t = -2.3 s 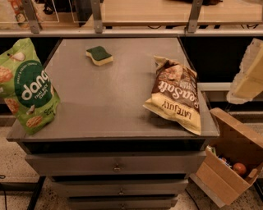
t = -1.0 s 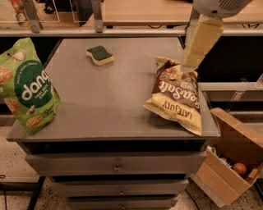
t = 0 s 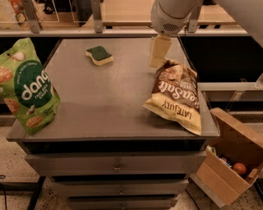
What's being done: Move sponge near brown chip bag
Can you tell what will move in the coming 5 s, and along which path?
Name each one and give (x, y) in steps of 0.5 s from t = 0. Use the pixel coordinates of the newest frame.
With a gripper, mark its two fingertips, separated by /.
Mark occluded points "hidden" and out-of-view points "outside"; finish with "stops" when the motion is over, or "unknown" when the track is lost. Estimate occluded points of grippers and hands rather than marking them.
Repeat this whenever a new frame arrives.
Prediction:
robot gripper: (153, 69)/(153, 61) (147, 68)/(148, 60) (141, 67)/(143, 59) (135, 66)/(138, 57) (129, 62)/(134, 54) (122, 58)/(129, 51) (117, 55)/(125, 48) (111, 54)/(121, 47) (107, 57)/(118, 49) (107, 55)/(119, 48) (105, 52)/(118, 46)

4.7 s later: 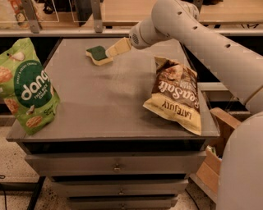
robot gripper: (107, 54)/(119, 47) (104, 51)/(117, 45) (101, 48)/(115, 43) (97, 49)/(111, 43) (95, 52)/(109, 46) (94, 58)/(108, 50) (93, 64)/(107, 55) (93, 65)/(106, 56) (95, 65)/(106, 56) (97, 64)/(106, 56) (97, 61)/(106, 53)

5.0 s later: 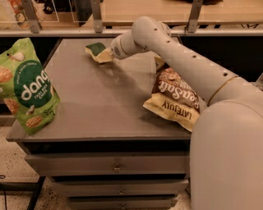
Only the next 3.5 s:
green and yellow sponge: (98, 52) (102, 44) (109, 39) (119, 39) (126, 41) (131, 44) (135, 47) (138, 49)
robot gripper: (97, 61)/(106, 53) (102, 53)/(111, 46) (108, 48)/(117, 41) (118, 49)/(127, 41) (125, 51)/(134, 43) (130, 53)/(139, 45) (135, 57)/(143, 49) (138, 59)/(146, 51)

